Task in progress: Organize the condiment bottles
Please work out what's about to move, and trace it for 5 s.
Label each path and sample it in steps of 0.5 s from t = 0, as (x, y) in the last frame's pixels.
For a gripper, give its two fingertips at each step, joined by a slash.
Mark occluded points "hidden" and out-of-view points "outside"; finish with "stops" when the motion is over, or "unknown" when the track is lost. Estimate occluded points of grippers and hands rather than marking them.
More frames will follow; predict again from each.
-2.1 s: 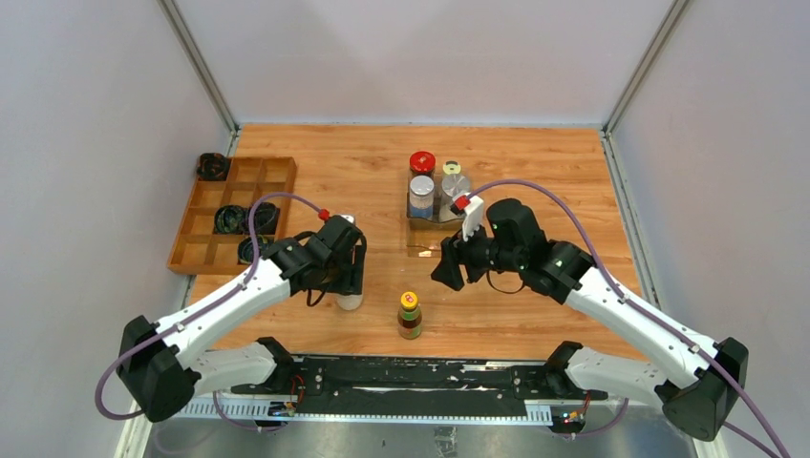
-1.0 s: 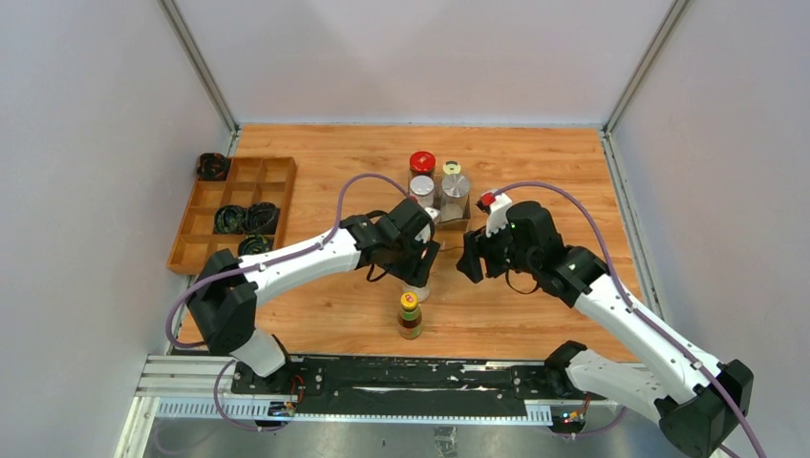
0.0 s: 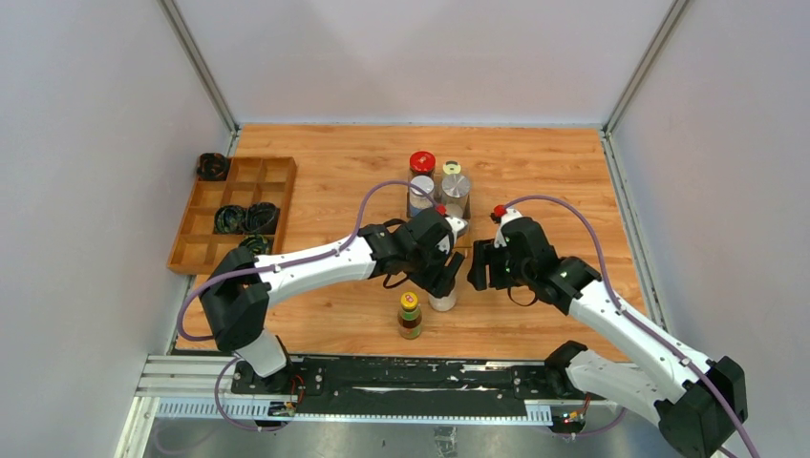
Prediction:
sauce bottle with yellow cap: (410, 316) (410, 316) (410, 316) (406, 319) (404, 321) (400, 323) stops
robot's left gripper: (429, 279)/(449, 293) (425, 278)/(448, 295) (425, 277)/(447, 295) (412, 280)/(436, 303) (412, 280)/(435, 304) (411, 278)/(433, 301) (407, 284)/(428, 306) (413, 283)/(430, 301) (416, 285)/(429, 300) (421, 282)/(434, 297) (421, 281)/(434, 296)
robot's right gripper: (469, 276)/(493, 271) (466, 276)/(488, 272) (462, 276)/(481, 268) (461, 282)/(490, 265) (451, 286)/(473, 266) (447, 292)/(466, 272) (446, 295)/(462, 276) (450, 300)/(465, 285) (450, 299)/(465, 287) (443, 295)/(456, 284) (439, 290)/(449, 279)

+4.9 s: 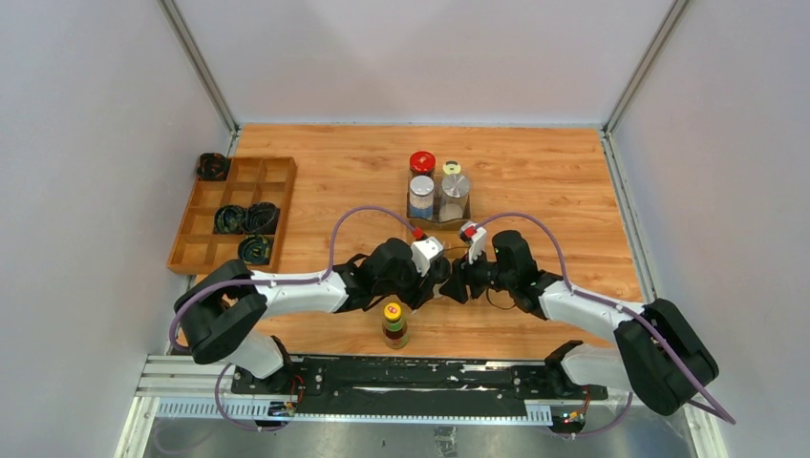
robot's left gripper: (421, 281)/(434, 296) (420, 280)/(431, 293) (419, 280)/(430, 292) (417, 280)/(427, 293) (417, 273)/(428, 286) (419, 270)/(430, 283) (419, 270)/(431, 283) (412, 282)/(424, 295) (405, 271)/(424, 289) (406, 268)/(421, 282) (409, 267)/(424, 281)
robot's right gripper: (439, 290)/(449, 279) (438, 290)/(448, 280) (436, 284)/(445, 274) (434, 284)/(443, 274) (435, 286)/(444, 276) (436, 287)/(445, 276) (435, 288)/(445, 277) (431, 288)/(441, 276) (432, 288)/(444, 273) (427, 279)/(437, 267) (427, 279)/(438, 265)

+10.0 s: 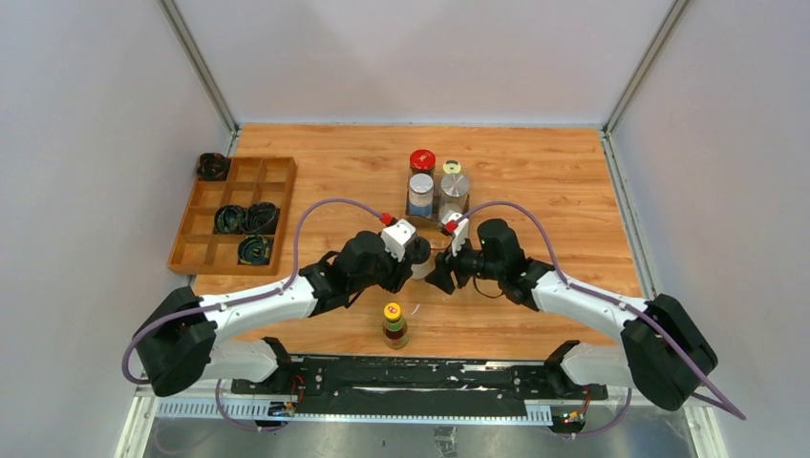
white shaker with black lid: (419, 258) (417, 258) (412, 258) (408, 258) (402, 258) (400, 257) (400, 250) (405, 238) (421, 210) (428, 200) (430, 212)
robot's left gripper: (400, 261)/(413, 272) (384, 259)/(406, 274) (380, 256)/(402, 269) (353, 259)/(380, 266) (350, 268)/(376, 275) (350, 270)/(375, 277) stops
robot's right gripper: (425, 279)/(436, 263) (418, 281)/(433, 263) (409, 267)/(422, 250) (404, 264)/(418, 245) (395, 269)/(410, 245) (394, 265)/(406, 246) (396, 265)/(407, 246) (396, 246)/(408, 225) (411, 220)/(425, 198) (424, 197)/(440, 178) (425, 220)/(440, 203)

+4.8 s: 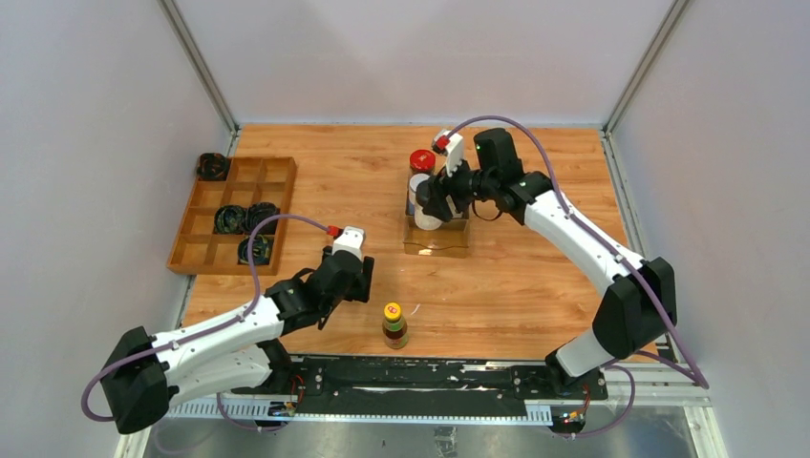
white shaker with black lid: (429, 206) (432, 218) (425, 220) (422, 221) (421, 221) (420, 223) (422, 227) stops
robot's right gripper: (424, 210)/(438, 192) (426, 221)/(440, 204) (419, 224)/(433, 206) (416, 227)/(430, 209) (414, 228)/(427, 210) (413, 230)/(426, 213) (415, 235)/(429, 218) (414, 240)/(433, 217) (424, 229)/(447, 203) (442, 264)/(460, 246) (423, 301)/(440, 271)

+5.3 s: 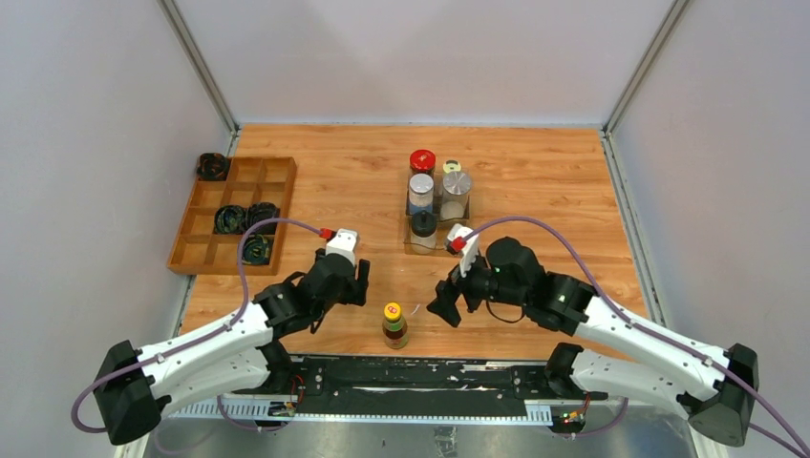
sauce bottle with yellow cap: (395, 326) (395, 326) (395, 326) (395, 326) (395, 326) (395, 326) (395, 326) (395, 326) (397, 324) (401, 316) (405, 306)
robot's right gripper: (428, 306)/(448, 275) (434, 300)/(456, 274) (423, 324)/(437, 293) (396, 336)/(404, 306) (385, 328)/(391, 299) (393, 327)/(398, 305) (389, 322)/(393, 302) (387, 320)/(390, 304) (388, 319)/(391, 303) (392, 311)/(395, 295) (398, 300)/(401, 284)

